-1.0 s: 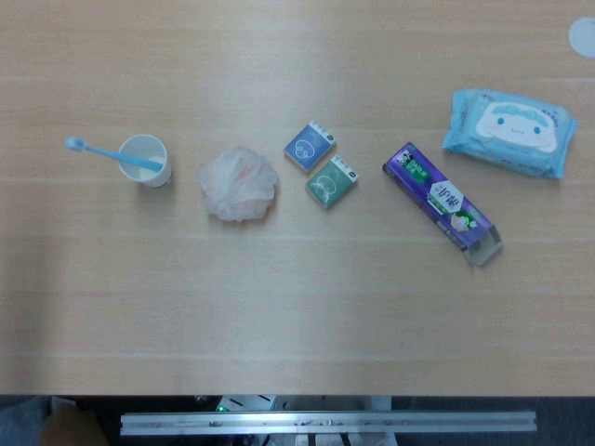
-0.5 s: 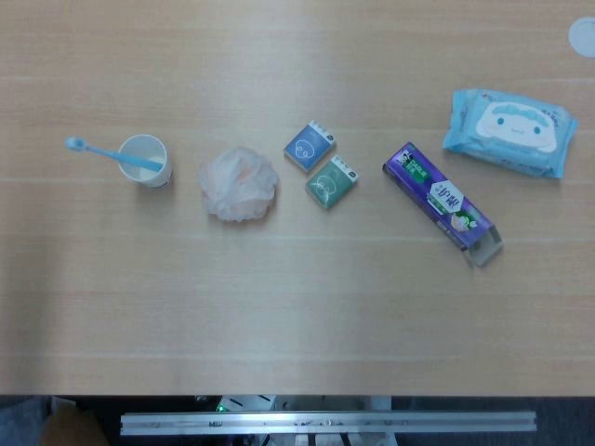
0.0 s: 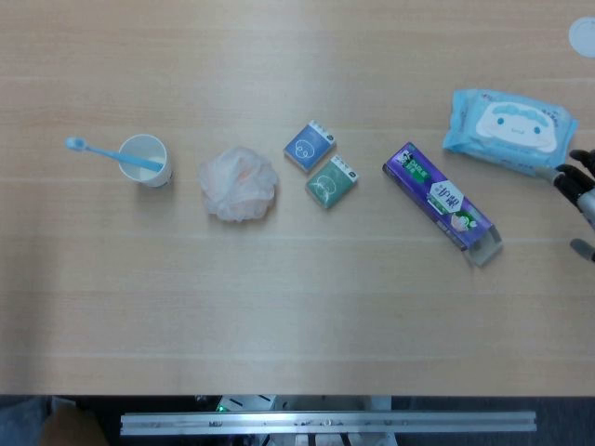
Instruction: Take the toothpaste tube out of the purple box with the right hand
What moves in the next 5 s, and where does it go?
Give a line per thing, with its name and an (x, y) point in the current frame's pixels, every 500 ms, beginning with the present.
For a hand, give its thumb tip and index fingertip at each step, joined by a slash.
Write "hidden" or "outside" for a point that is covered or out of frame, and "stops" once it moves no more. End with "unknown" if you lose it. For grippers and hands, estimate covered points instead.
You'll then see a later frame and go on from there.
purple toothpaste box: (441, 201) (441, 201) (430, 203) (401, 214) (390, 217) (390, 217) (391, 216) (400, 203) (422, 161) (430, 150) (434, 142)
toothpaste tube with white cap: hidden hidden hidden hidden hidden hidden hidden hidden hidden (390, 208) (363, 248)
right robot hand: (573, 243)/(536, 170) (537, 249)/(494, 185) (511, 263)/(464, 204) (469, 287)/(418, 232) (438, 253)/(385, 199) (421, 233)/(363, 178) (423, 221)/(381, 184) (435, 195)/(406, 162) (459, 154)/(430, 118) (463, 143)/(433, 108) (468, 133)/(441, 97)

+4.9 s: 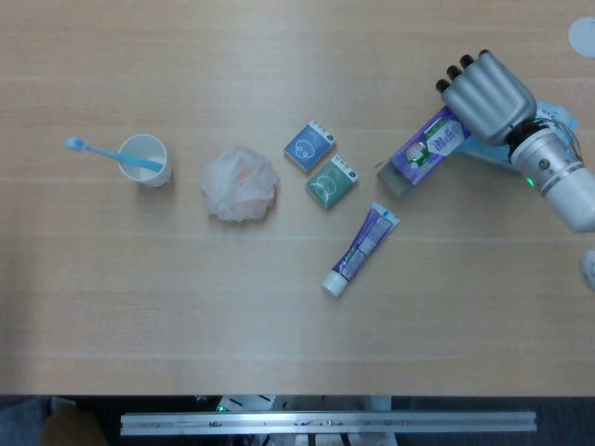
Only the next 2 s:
purple toothpaste box: (438, 143) (420, 138) (395, 114) (390, 110) (390, 110)
right robot hand: (470, 133)/(443, 98) (460, 133)/(432, 96) (483, 128)/(454, 59) outside outside

